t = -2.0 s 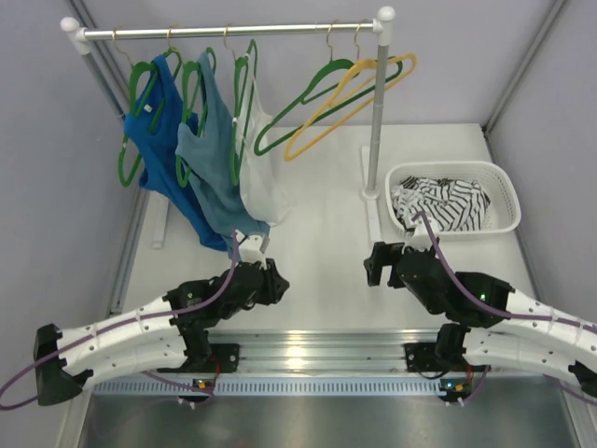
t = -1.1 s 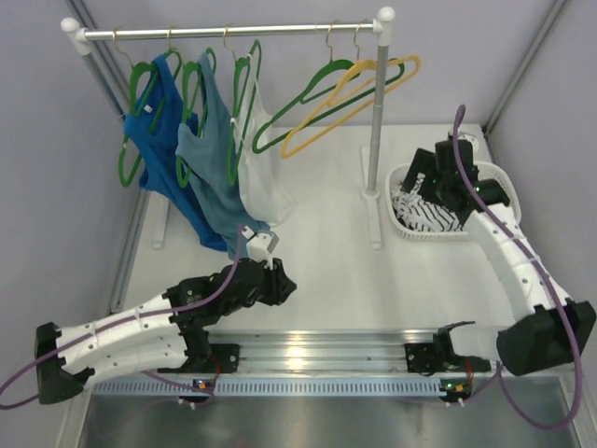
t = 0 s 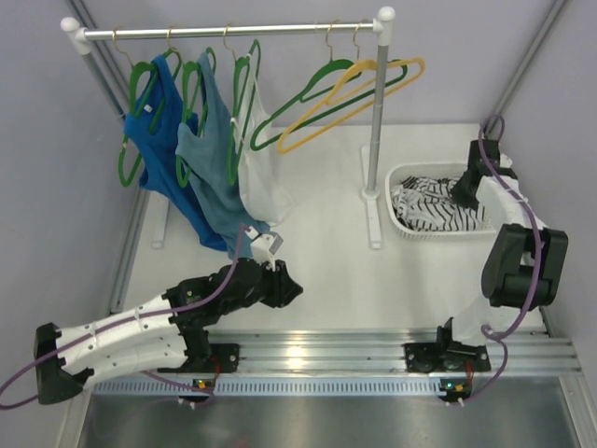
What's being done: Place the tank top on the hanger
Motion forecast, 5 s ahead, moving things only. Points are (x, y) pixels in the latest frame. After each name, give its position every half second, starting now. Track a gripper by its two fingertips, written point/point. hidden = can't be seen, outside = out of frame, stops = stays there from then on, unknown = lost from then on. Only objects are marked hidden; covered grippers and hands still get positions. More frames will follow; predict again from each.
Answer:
white tank top with black stripes: (440, 203) (463, 171) (390, 206) (340, 269) (340, 272) (343, 271) (346, 271) (347, 272) (346, 271) (346, 268) (332, 255)
robot's left gripper: (294, 286)/(301, 289) (294, 278)/(301, 280) (285, 267)/(293, 269) (280, 265)/(288, 267) (278, 284)/(287, 285) (295, 291)/(304, 294) (316, 288)/(326, 295) (327, 294)/(335, 303) (332, 300)/(335, 303) (334, 258)/(334, 258) (299, 187)/(299, 187)
robot's right gripper: (457, 203)/(457, 203) (468, 136)/(468, 137) (399, 170)/(400, 170) (364, 249)/(371, 251) (347, 284)/(368, 282) (326, 304)/(348, 300) (345, 310)/(346, 309) (348, 313)/(349, 313) (349, 313)/(350, 313) (361, 299)/(362, 299) (398, 222)/(400, 222)

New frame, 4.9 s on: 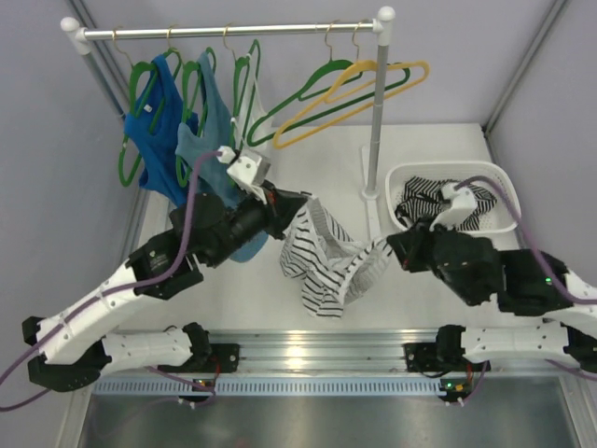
white tank top with black stripes: (330, 259) (342, 233) (329, 283) (330, 283) (330, 283) (330, 283) (328, 283) (330, 267) (323, 222) (320, 234) (319, 259)
robot's left gripper: (304, 196)/(304, 196) (278, 158)/(278, 158) (287, 270)/(287, 270) (289, 276)/(289, 276) (291, 271)/(291, 271) (292, 271)/(292, 271) (294, 268)/(294, 268) (289, 227)/(289, 227) (264, 154)/(264, 154) (281, 246)/(281, 246) (290, 267)/(290, 267)
robot's right gripper: (389, 236)/(390, 236) (419, 152)/(421, 152) (359, 281)/(361, 280) (354, 290)/(368, 289) (351, 313)/(364, 318) (349, 304)/(361, 310) (350, 291)/(351, 291) (375, 209)/(376, 209) (371, 120)/(372, 120) (362, 251)/(363, 251) (370, 279)/(382, 280)

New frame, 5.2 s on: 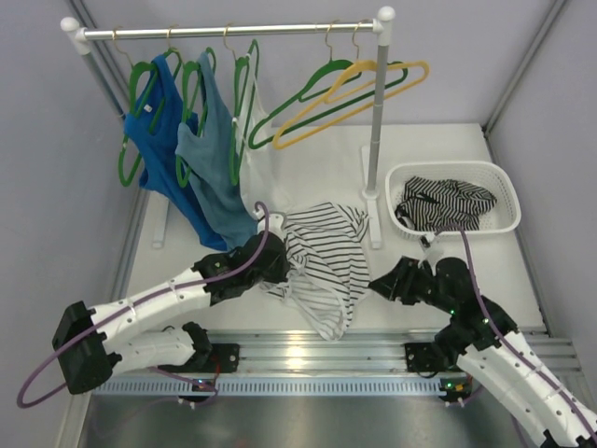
green hanger: (328, 100) (328, 100) (328, 100) (328, 100) (328, 100) (328, 100) (328, 100) (327, 101) (325, 100) (318, 90) (308, 100)
robot's left gripper: (286, 267)/(288, 267) (268, 272)/(282, 273) (259, 265)/(275, 266) (261, 248)/(276, 252) (266, 99)/(292, 107) (285, 84)/(304, 92) (296, 85)/(313, 94) (305, 93)/(312, 97) (312, 99)/(312, 99) (308, 90)/(308, 90) (293, 102)/(294, 102)
robot's right gripper: (369, 285)/(381, 286) (363, 297)/(378, 300) (357, 272)/(383, 274) (361, 257)/(390, 256) (363, 260)/(394, 259) stops

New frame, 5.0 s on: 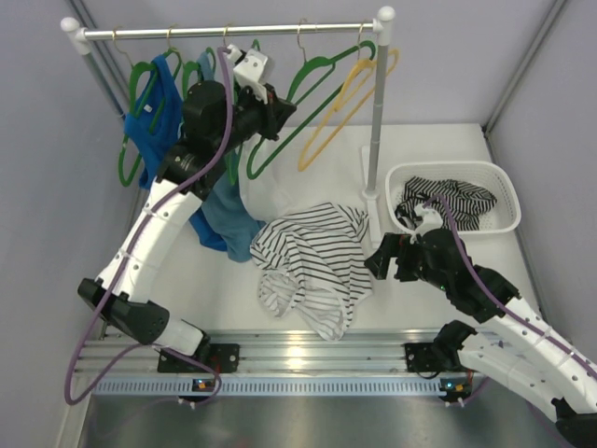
white tank top with black stripes: (314, 266) (314, 266) (314, 266) (314, 266) (314, 266) (314, 265) (315, 261) (319, 259) (321, 259) (327, 261) (332, 264)
green hanger: (307, 101) (283, 144) (261, 203) (258, 242) (266, 262) (269, 272) (276, 284) (285, 291) (296, 293) (314, 293) (331, 295)
yellow hanger: (349, 103) (354, 104) (360, 105) (361, 102) (361, 101) (359, 103) (360, 103) (358, 104) stops
robot's left gripper: (292, 105)/(293, 105) (268, 147)/(268, 147) (247, 204)/(247, 204) (240, 249)/(240, 249) (257, 258)/(257, 258) (258, 266)/(259, 266) (265, 282)/(265, 283) (275, 287)/(276, 287) (287, 290)/(287, 290) (300, 291)/(300, 291) (318, 289)/(318, 289)
robot's right gripper: (366, 262)/(395, 260) (364, 266)/(393, 264) (362, 281)/(389, 277) (348, 319)/(361, 316) (339, 333)/(349, 332) (343, 331)/(344, 331) (361, 310)/(361, 310) (364, 308)/(365, 308) (360, 300)/(360, 299) (359, 290)/(359, 289) (362, 276)/(366, 276)

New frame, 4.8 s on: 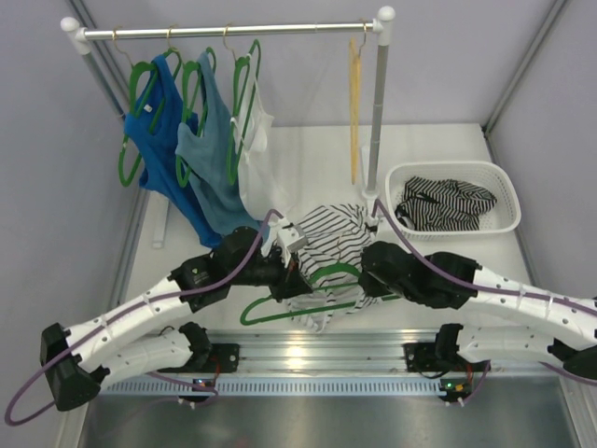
white tank top with black stripes: (331, 263) (333, 266) (332, 266) (332, 266) (334, 266) (334, 266) (333, 266) (333, 266) (335, 266) (342, 267) (346, 270)
green hanger: (326, 293) (336, 297) (339, 300) (344, 303) (347, 309) (348, 313) (350, 317) (352, 318) (358, 307) (372, 295) (379, 289)
robot's left gripper: (313, 289)/(313, 289) (324, 292)/(324, 292) (331, 296)/(331, 296) (336, 300)/(336, 301) (332, 281)/(340, 288) (319, 286)/(329, 291) (323, 316)/(333, 322) (333, 322)/(341, 327) (336, 310)/(336, 310) (315, 305)/(315, 305) (306, 313)/(306, 313)
robot's right gripper: (360, 280)/(361, 279) (363, 274)/(376, 271) (342, 269)/(361, 263) (354, 269)/(355, 268) (357, 274)/(358, 274) (356, 280)/(356, 279) (356, 280)/(357, 280) (356, 280)/(357, 279) (367, 271)/(368, 271) (392, 263)/(392, 263) (404, 256)/(405, 256)

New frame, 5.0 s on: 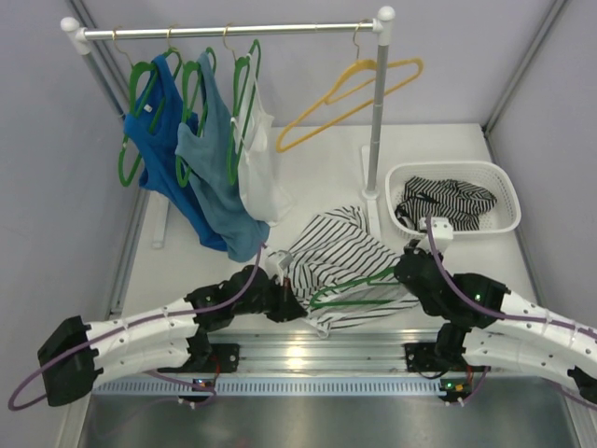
green hanger: (380, 288) (382, 287) (377, 287) (370, 286) (366, 286) (366, 287) (361, 283) (357, 256) (359, 236) (348, 257) (339, 265)
robot's left gripper: (306, 313)/(306, 313) (305, 305)/(305, 305) (325, 290)/(325, 290) (338, 277)/(338, 277) (325, 269)/(326, 270) (312, 279)/(319, 282) (313, 268)/(323, 276) (299, 237)/(312, 248) (281, 195)/(298, 208) (320, 226)/(333, 241) (337, 242)/(348, 257)
robot's right gripper: (404, 256)/(405, 256) (407, 254)/(408, 254) (401, 256)/(402, 256) (392, 252)/(393, 252) (390, 253)/(390, 253) (390, 254)/(390, 254) (384, 251)/(385, 251) (390, 219)/(391, 219) (388, 192)/(389, 192) (361, 228)/(362, 227) (357, 224)/(358, 224)

